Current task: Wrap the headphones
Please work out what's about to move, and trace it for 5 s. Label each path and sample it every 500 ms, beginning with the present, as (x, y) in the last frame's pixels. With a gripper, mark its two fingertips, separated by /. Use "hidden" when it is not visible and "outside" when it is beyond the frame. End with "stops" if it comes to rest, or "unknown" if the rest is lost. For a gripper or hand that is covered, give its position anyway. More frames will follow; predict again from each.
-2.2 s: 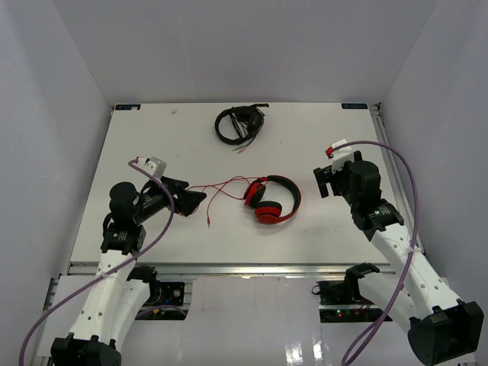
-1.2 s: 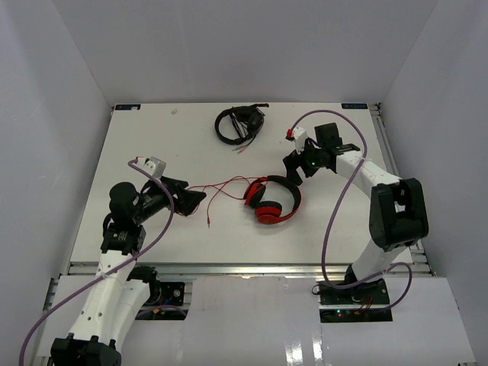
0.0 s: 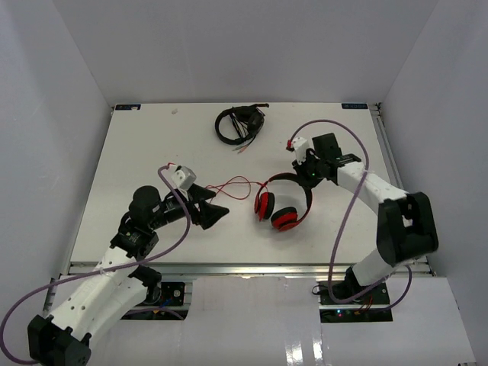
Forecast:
red headphones with cable: (281, 202) (297, 188) (302, 177) (305, 161) (314, 155) (322, 151) (326, 148) stops
robot's left gripper: (215, 193)/(228, 208) (239, 180)/(251, 204) (232, 198)/(242, 224) (229, 191)/(241, 214) (229, 188)/(242, 209) (235, 194)/(239, 200) (238, 198)/(246, 220) (247, 204)/(252, 226) (242, 199)/(249, 223) (247, 213)/(250, 236) (262, 220)/(263, 226)
robot's right gripper: (299, 183)/(300, 182) (314, 160)/(316, 158) (323, 146)/(324, 145) (322, 133)/(323, 132) (328, 130)/(329, 129) (339, 124)/(340, 123) stops

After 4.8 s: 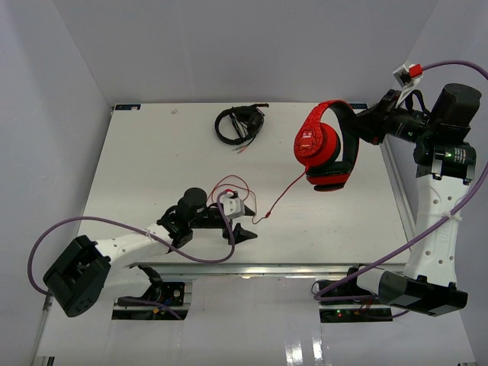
red headphones with cable: (326, 147) (326, 147) (323, 154) (323, 162) (325, 176) (325, 184) (310, 187) (297, 199) (292, 208) (287, 190) (287, 175)
robot's left gripper: (256, 214)/(258, 235) (263, 220)/(263, 220) (256, 221)/(256, 221) (246, 211)/(246, 211) (238, 179)/(238, 179) (252, 188)/(252, 188) (256, 178)/(256, 178) (257, 171)/(257, 171) (245, 184)/(245, 184) (256, 188)/(256, 188) (264, 180)/(264, 180)
robot's right gripper: (341, 121)/(342, 120) (340, 123)/(341, 122) (341, 132)/(343, 131) (343, 136)/(345, 134) (351, 150)/(353, 149) (355, 164)/(357, 163) (336, 167)/(338, 166) (317, 177)/(318, 176) (310, 183)/(312, 182) (304, 170)/(305, 169) (306, 157)/(307, 157)

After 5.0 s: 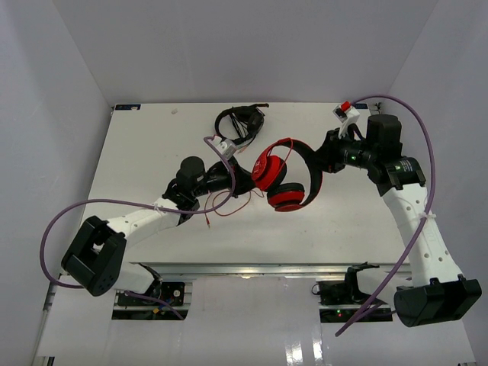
red headphones with cable: (287, 175) (289, 163) (289, 159) (289, 157) (290, 155) (290, 155) (291, 147) (300, 124) (304, 143) (302, 173) (297, 180)
robot's left gripper: (263, 181)/(263, 181) (262, 182)/(267, 189) (246, 179)/(257, 197) (240, 186)/(254, 204) (239, 177)/(252, 196) (241, 176)/(250, 189) (248, 189)/(248, 189) (275, 221)/(275, 221) (294, 233)/(294, 233) (284, 198)/(284, 198) (281, 170)/(281, 170)
robot's right gripper: (306, 159)/(307, 159) (307, 151)/(308, 150) (308, 145)/(309, 145) (307, 141)/(308, 141) (307, 140)/(308, 139) (305, 139)/(306, 139) (307, 137)/(308, 136) (321, 121)/(322, 121) (339, 140)/(341, 140) (331, 165)/(333, 164) (324, 171)/(326, 171)

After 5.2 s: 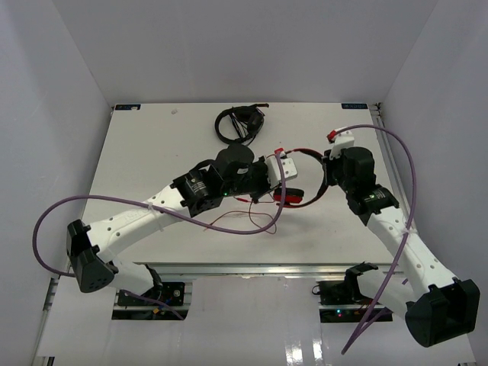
red headphones with cable: (295, 179) (300, 144) (301, 139) (292, 167) (283, 200) (278, 214) (278, 213) (282, 205) (286, 207) (291, 194) (290, 181)
robot's left gripper: (280, 183)/(280, 183) (286, 232)/(286, 232) (305, 262)/(305, 262) (337, 239)/(337, 239) (287, 202)/(287, 202) (285, 185)/(285, 185) (260, 192)/(260, 192) (246, 199)/(246, 199) (250, 188)/(250, 188) (252, 194)/(252, 194) (259, 196)/(259, 196)
robot's right gripper: (324, 165)/(326, 165) (331, 142)/(333, 142) (330, 141)/(331, 142) (307, 169)/(309, 169) (299, 173)/(300, 172) (289, 186)/(290, 185) (288, 185)/(289, 184) (293, 181)/(294, 180) (292, 181)/(292, 180) (296, 170)/(297, 169) (299, 158)/(300, 158)

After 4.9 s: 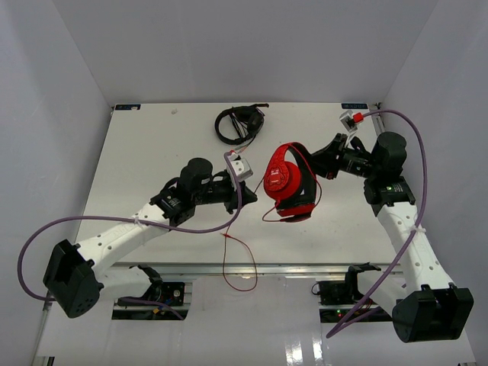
red headphones with cable: (291, 183) (290, 168) (290, 162) (291, 159) (291, 159) (291, 159) (291, 147) (295, 144) (300, 146) (299, 158) (295, 170)
robot's left gripper: (257, 197)/(257, 197) (263, 191)/(263, 191) (258, 183)/(266, 196) (229, 188)/(244, 205) (239, 221)/(254, 232) (268, 219)/(282, 226) (289, 225)/(289, 225) (300, 235)/(300, 235) (285, 228)/(285, 228) (281, 209)/(281, 209) (271, 191)/(271, 191)
robot's right gripper: (298, 161)/(299, 160) (300, 150)/(300, 150) (300, 147)/(301, 147) (302, 143)/(303, 142) (303, 143)/(304, 143) (303, 143)/(304, 143) (308, 141)/(309, 141) (319, 138)/(321, 138) (326, 138)/(327, 138) (329, 148)/(330, 148) (322, 155)/(324, 155)

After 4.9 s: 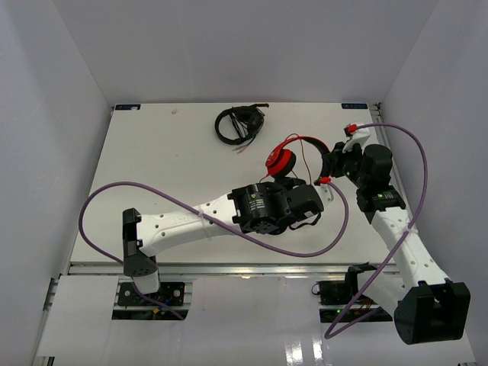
red headphones with cable: (296, 167) (291, 178) (287, 190) (286, 196) (287, 201) (288, 199) (288, 192) (288, 172) (292, 163) (295, 165) (295, 170)
robot's left gripper: (271, 192)/(271, 192) (278, 180)/(278, 180) (273, 162)/(273, 168) (253, 147)/(256, 154) (251, 176)/(255, 182) (256, 190)/(261, 197) (272, 199)/(272, 199) (276, 205)/(276, 205) (284, 212)/(284, 212) (288, 215)/(288, 215) (301, 214)/(301, 214)
robot's right gripper: (323, 155)/(324, 155) (311, 164)/(313, 163) (303, 170)/(304, 169) (299, 176)/(300, 175) (297, 178)/(298, 177) (297, 174)/(297, 173) (297, 168)/(297, 167) (302, 155)/(303, 155) (319, 149)/(321, 149) (323, 157)/(324, 157) (326, 164)/(328, 164)

